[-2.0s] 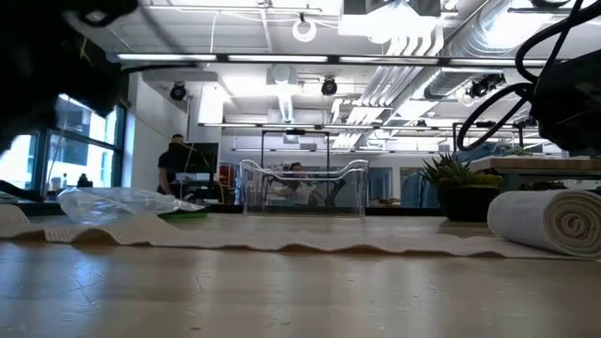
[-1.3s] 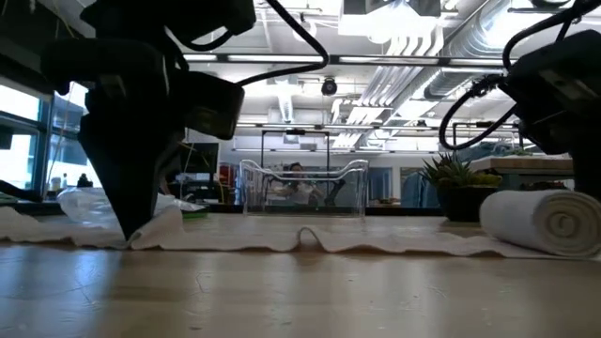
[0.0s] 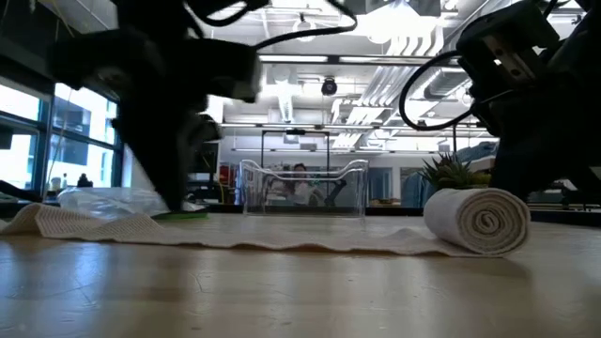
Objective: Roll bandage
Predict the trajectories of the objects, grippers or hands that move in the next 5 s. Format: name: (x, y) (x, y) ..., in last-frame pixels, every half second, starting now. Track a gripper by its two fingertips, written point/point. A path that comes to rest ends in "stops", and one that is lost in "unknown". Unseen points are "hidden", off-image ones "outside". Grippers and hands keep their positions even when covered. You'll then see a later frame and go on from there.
beige elastic bandage: (327, 236) (323, 237) (322, 238) (325, 238) (332, 239) (341, 239) (346, 239) stops
robot's left gripper: (185, 211)/(185, 211) (279, 223)/(279, 223) (216, 215)/(216, 215) (331, 153)/(331, 153) (325, 161)/(325, 161) (333, 141)/(333, 141) (333, 141)/(333, 140) (333, 141)/(333, 141) (336, 141)/(337, 140) (325, 148)/(327, 146) (326, 147)/(328, 143)
robot's right gripper: (489, 203)/(489, 203) (473, 198)/(473, 198) (457, 187)/(457, 187) (451, 193)/(451, 193) (425, 100)/(425, 100) (531, 89)/(531, 89) (529, 90)/(529, 90) (533, 100)/(533, 100) (524, 116)/(524, 116) (537, 120)/(537, 120) (533, 120)/(533, 120)

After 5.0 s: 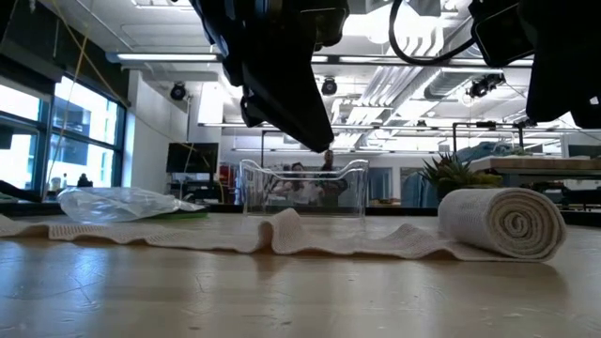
beige elastic bandage: (346, 239) (346, 239) (346, 239) (346, 239) (346, 239) (330, 238) (310, 237) (308, 236) stops
robot's left gripper: (326, 147)/(328, 143) (334, 133)/(334, 133) (315, 152)/(315, 152) (349, 191)/(349, 191) (375, 212)/(375, 212) (362, 243)/(362, 243) (341, 251)/(341, 251) (338, 254)/(338, 254) (323, 249)/(323, 249) (326, 215)/(326, 215) (385, 214)/(385, 214)
robot's right gripper: (533, 120)/(533, 120) (595, 140)/(595, 140) outside (563, 224)/(563, 224) (553, 259)/(553, 259) (533, 253)/(533, 253) (480, 217)/(480, 217) (411, 179)/(411, 179) (416, 167)/(416, 167) (484, 194)/(484, 194) (489, 220)/(489, 220)

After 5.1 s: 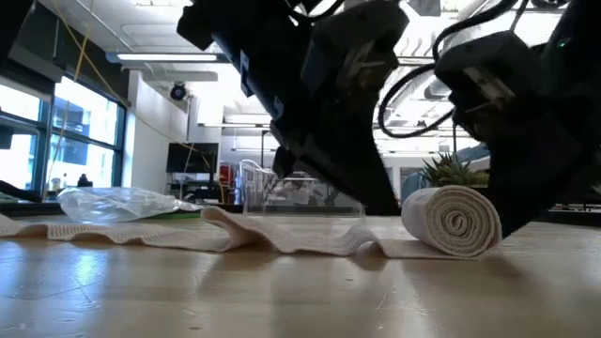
beige elastic bandage: (304, 236) (289, 235) (282, 230) (283, 233) (284, 235) (284, 235) (284, 235) (287, 237) (289, 238) (283, 238) (281, 237)
robot's left gripper: (392, 208)/(392, 208) (391, 220)/(391, 220) (368, 212)/(368, 212) (338, 197)/(338, 197) (308, 193)/(308, 193) (304, 207)/(304, 207) (319, 208)/(319, 208) (260, 250)/(260, 250) (249, 237)/(249, 237) (259, 217)/(259, 217) (321, 205)/(321, 205)
robot's right gripper: (485, 234)/(485, 234) (455, 228)/(455, 228) (422, 199)/(422, 199) (413, 190)/(413, 190) (406, 156)/(406, 156) (367, 154)/(367, 154) (343, 177)/(343, 177) (390, 207)/(390, 207) (398, 191)/(398, 191) (385, 167)/(385, 167) (395, 191)/(395, 191)

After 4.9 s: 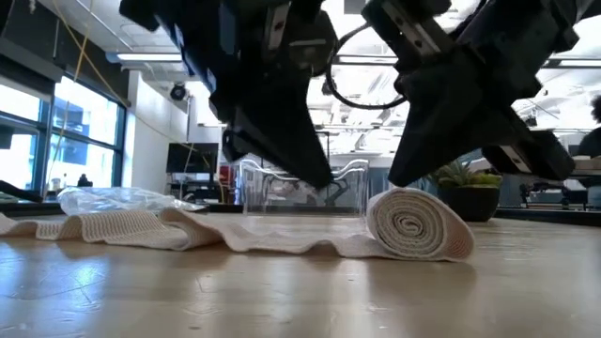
beige elastic bandage: (283, 238) (276, 237) (270, 237) (263, 237) (259, 237) (254, 237) (254, 237) (263, 237) (278, 237) (280, 237) (283, 238)
robot's left gripper: (326, 187)/(326, 187) (328, 208)/(328, 208) (263, 242)/(263, 242) (236, 241)/(236, 241) (242, 235)/(242, 235) (312, 218)/(312, 218) (330, 206)/(330, 206) (335, 234)/(335, 234) (358, 247)/(358, 247) stops
robot's right gripper: (393, 188)/(393, 188) (402, 207)/(402, 207) (399, 207)/(399, 207) (401, 210)/(401, 210) (379, 178)/(379, 178) (504, 202)/(504, 202) (476, 199)/(476, 199) (474, 202)/(474, 202) (467, 209)/(467, 209) (408, 149)/(408, 149) (370, 194)/(370, 194)

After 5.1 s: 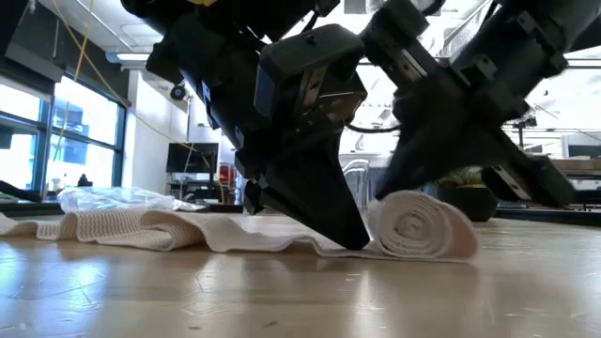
beige elastic bandage: (284, 238) (305, 238) (296, 238) (305, 238) (332, 239) (323, 238) (312, 237) (312, 237) (317, 238) stops
robot's left gripper: (360, 248)/(360, 248) (359, 249)/(359, 249) (358, 250)/(358, 250) (357, 251)/(357, 251) (356, 252)/(356, 252) (351, 242)/(351, 242) (335, 179)/(335, 179) (212, 122)/(212, 122) (92, 165)/(92, 165) outside outside
robot's right gripper: (386, 207)/(386, 207) (427, 198)/(427, 198) (382, 176)/(382, 176) (428, 209)/(428, 209) (464, 190)/(464, 190) (554, 190)/(554, 190) (510, 113)/(510, 113) (471, 205)/(471, 205) (526, 191)/(526, 191) (422, 113)/(422, 113) (418, 126)/(418, 126)

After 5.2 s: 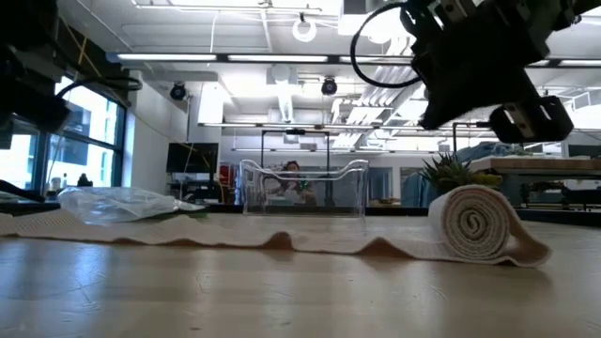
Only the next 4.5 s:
beige elastic bandage: (319, 238) (319, 238) (319, 238) (328, 240) (354, 243) (352, 242) (348, 241) stops
robot's left gripper: outside (12, 192)/(12, 192) (73, 187)/(73, 187) (101, 180)/(101, 180) (180, 225)/(180, 225) (216, 246)/(216, 246) (180, 264)/(180, 264) (144, 273)/(144, 273) (153, 259)/(153, 259) (187, 247)/(187, 247)
robot's right gripper: (429, 132)/(429, 132) (475, 119)/(475, 119) (410, 187)/(410, 187) (451, 235)/(451, 235) (575, 244)/(575, 244) (590, 243)/(590, 243) outside outside outside (500, 210)/(500, 210)

